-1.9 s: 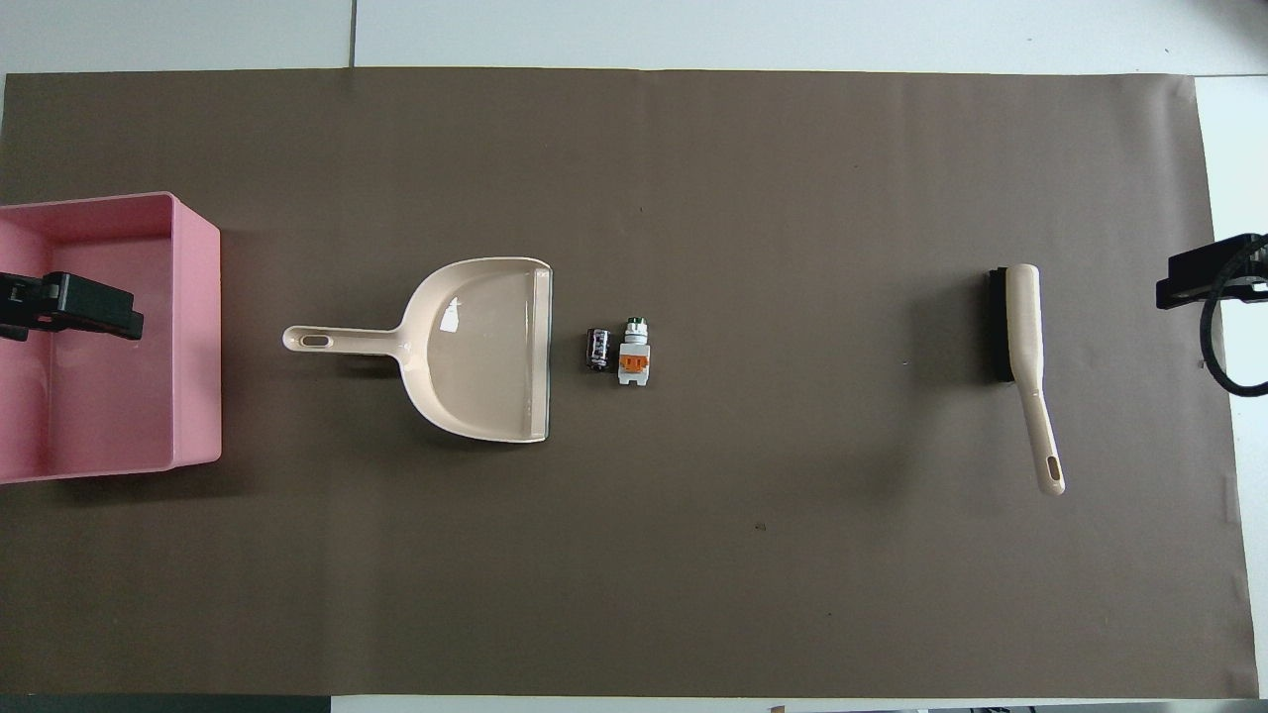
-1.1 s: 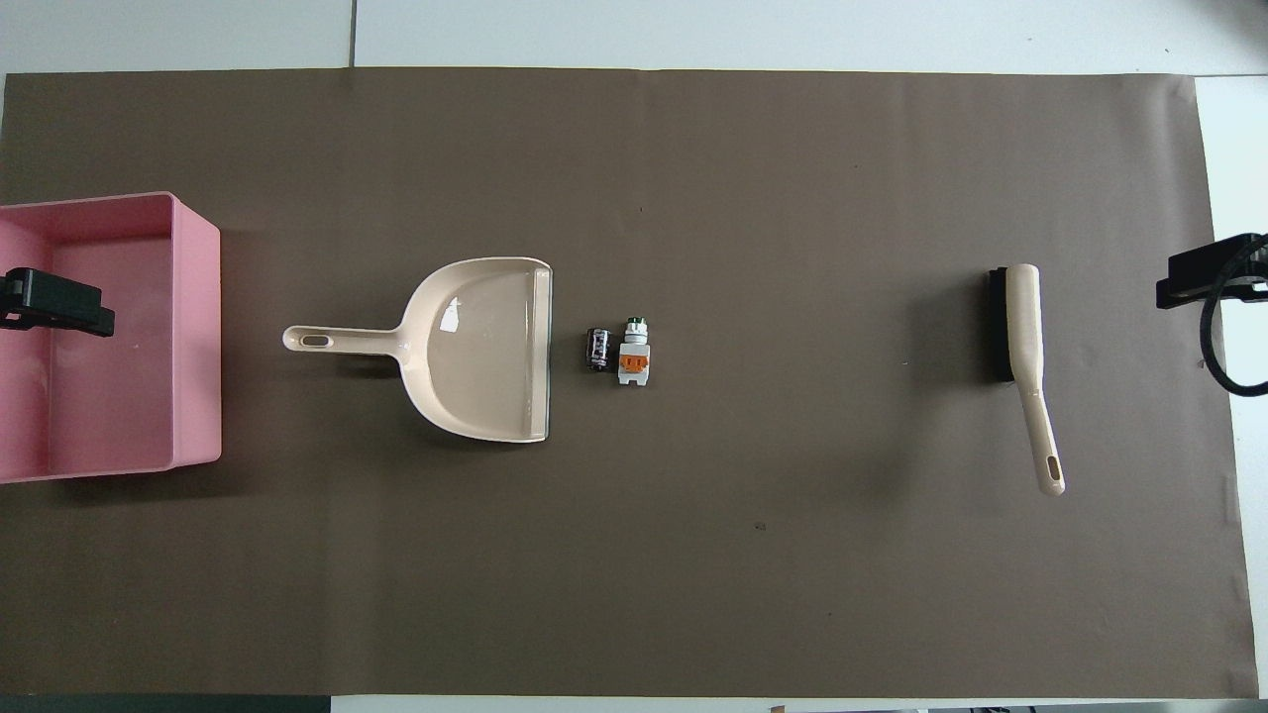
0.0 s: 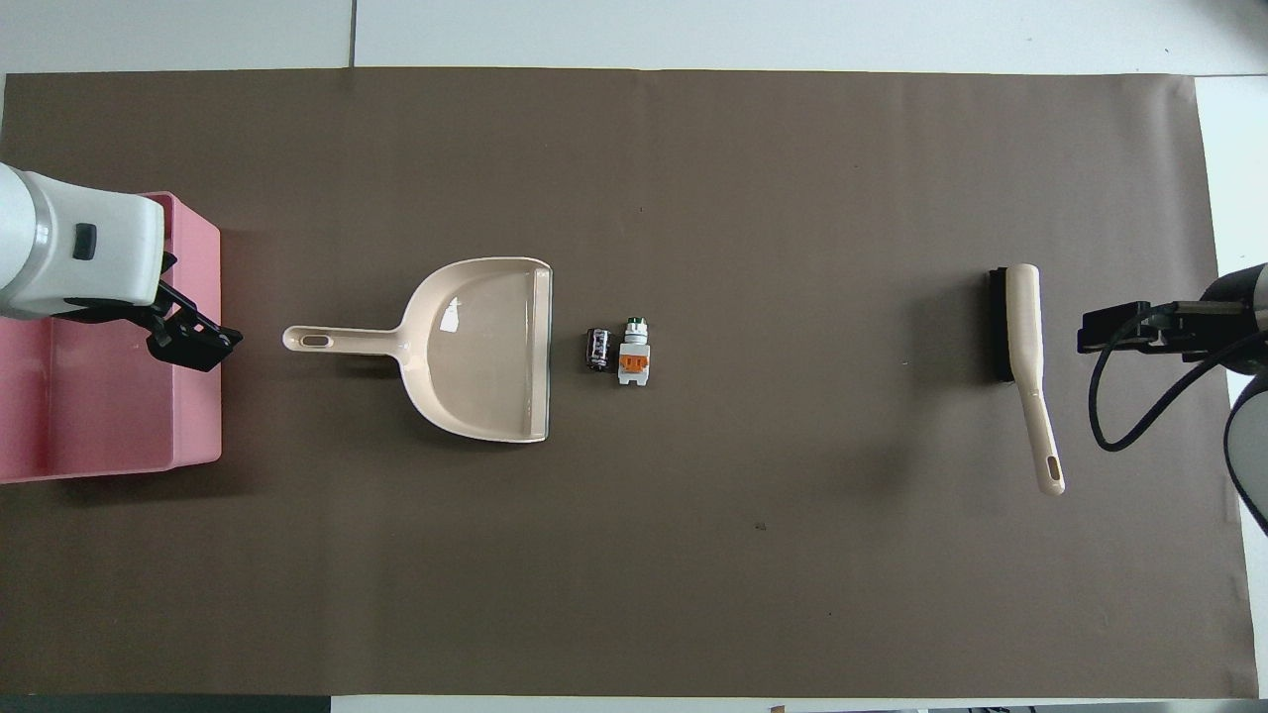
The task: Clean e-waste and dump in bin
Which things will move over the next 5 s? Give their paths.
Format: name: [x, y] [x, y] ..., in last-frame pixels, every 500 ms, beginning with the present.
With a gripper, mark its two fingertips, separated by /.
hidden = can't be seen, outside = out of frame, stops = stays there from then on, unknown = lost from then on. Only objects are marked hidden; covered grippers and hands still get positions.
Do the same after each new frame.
beige hand brush with black bristles: [1026, 368] [1026, 368] [1026, 368] [1026, 368] [1026, 368] [1016, 367] [924, 348] [791, 368] [698, 376] [621, 383] [547, 404]
small black capacitor: [598, 349] [598, 349] [598, 349] [598, 349] [598, 349] [598, 349] [598, 349] [598, 349] [598, 349] [563, 340] [491, 327]
white push-button switch with orange and green parts: [634, 353] [634, 353] [634, 353] [634, 353] [634, 353] [634, 353] [634, 353] [634, 353] [634, 353] [589, 360] [510, 388]
robot's left gripper: [223, 336]/[164, 263] [288, 361]/[273, 285] [342, 368]/[333, 300] [364, 369]/[354, 309] [364, 346]/[360, 320] [351, 340]/[349, 314] [368, 349]/[368, 324] [373, 354]/[374, 329] stops
robot's right gripper: [1184, 347]/[1085, 340] [1092, 390]/[1012, 384] [1088, 407]/[1012, 401] [1077, 418]/[1003, 413] [1063, 419]/[1010, 419] [1040, 422]/[1020, 422] [966, 392]/[945, 393] [804, 431]/[783, 434] [710, 430]/[690, 432] [656, 431]/[636, 434] [543, 461]/[523, 464]

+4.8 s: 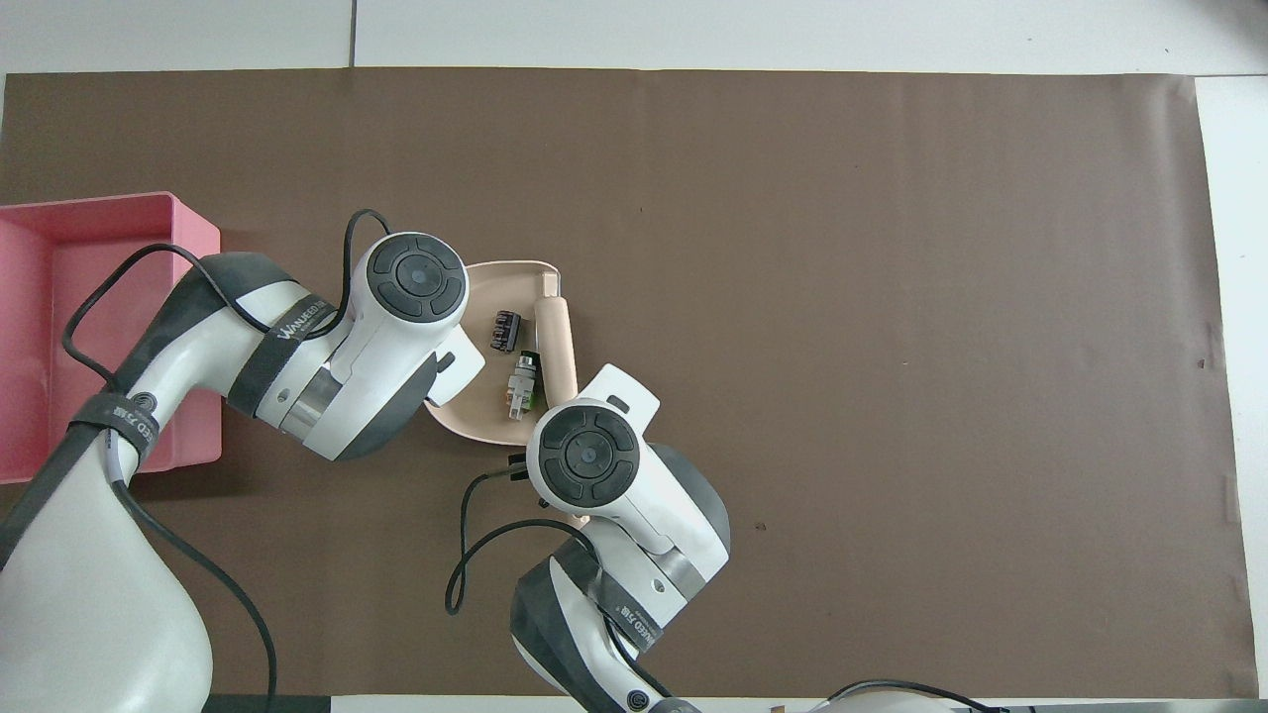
beige dustpan: [458, 353] [452, 351] [442, 339] [396, 317] [257, 288] [73, 287] [0, 300] [5, 312] stops
beige hand brush with black bristles: [563, 400] [514, 413] [564, 398] [725, 352] [984, 307] [1053, 342] [1051, 359] [1044, 362] stops
small black capacitor: [505, 331] [460, 320] [440, 312] [387, 293] [248, 262] [72, 259] hidden hidden hidden hidden [164, 360]
white push-button switch with orange and green parts: [523, 384] [481, 397] [472, 387] [425, 370] [287, 348] [101, 352] [10, 366] [13, 370] [91, 365] [156, 367] hidden
robot's left gripper: [373, 358]/[374, 332] [371, 356]/[372, 331] [370, 354]/[369, 329] [328, 332]/[326, 306] [150, 314]/[147, 284] outside outside outside outside outside outside
robot's right gripper: [578, 455]/[559, 458] [528, 467]/[508, 471] [554, 465]/[532, 469] [748, 400]/[724, 401] [1016, 363]/[993, 362] [1097, 396]/[1075, 397] [1073, 410]/[1052, 412] [1070, 414]/[1049, 415] [1065, 415]/[1045, 416] [1083, 406]/[1022, 413] [1120, 329]/[1029, 342]

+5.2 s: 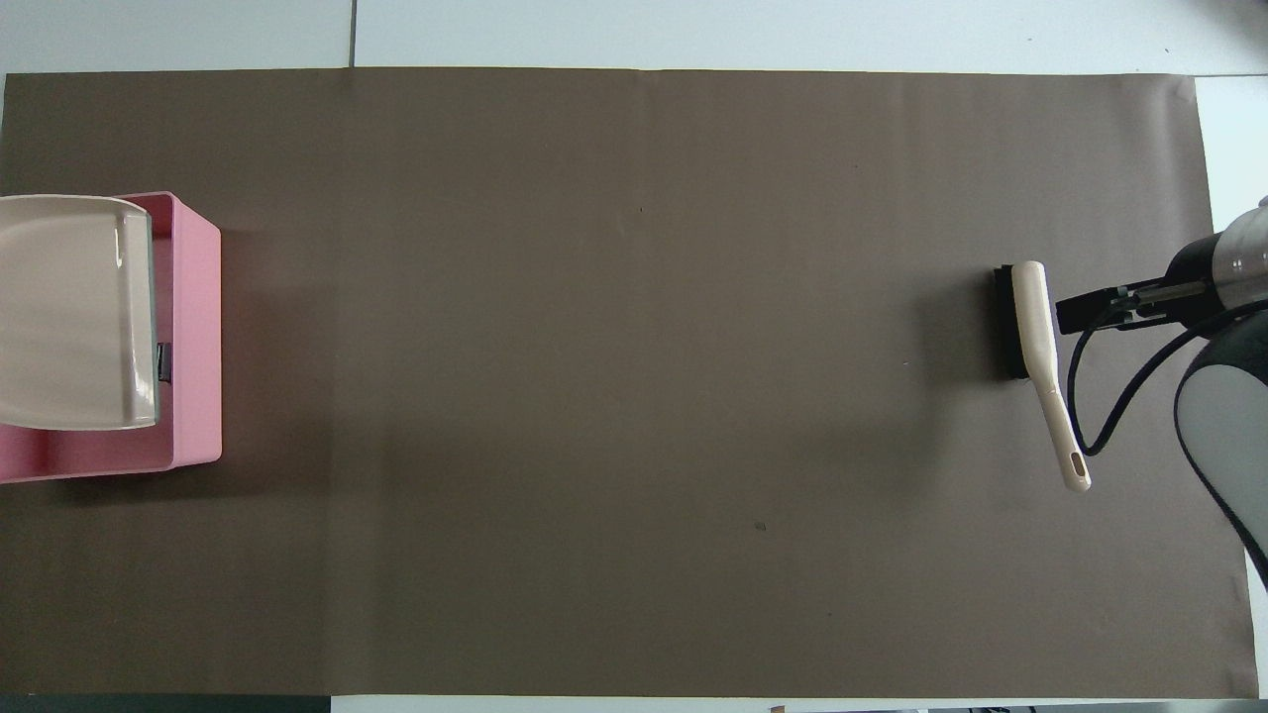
beige dustpan: [20, 313] [260, 340] [374, 354] [387, 360] stops
robot's left gripper: outside [137, 337]/[141, 306] [274, 351]/[278, 324] [300, 359]/[302, 333] [302, 362]/[304, 336] [289, 377]/[287, 325] [272, 386]/[228, 320] [240, 380]/[163, 354] [146, 302]/[47, 311] [70, 288]/outside [72, 290]/outside
robot's right gripper: [1162, 306]/[1061, 320] outside/[1183, 316] outside/[1191, 327] outside/[1178, 327] outside/[1169, 314] stops

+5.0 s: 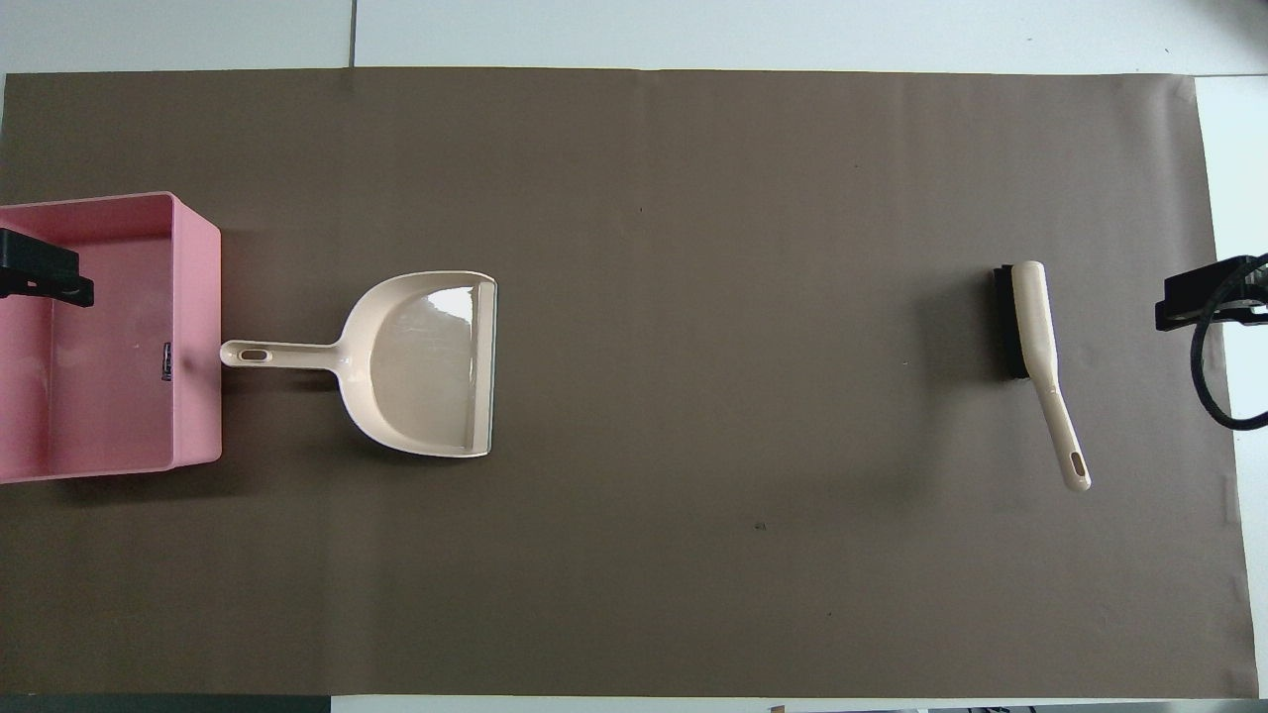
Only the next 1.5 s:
robot's left gripper: [71, 290]/outside [84, 306]/outside [103, 309]/outside [107, 311]/outside

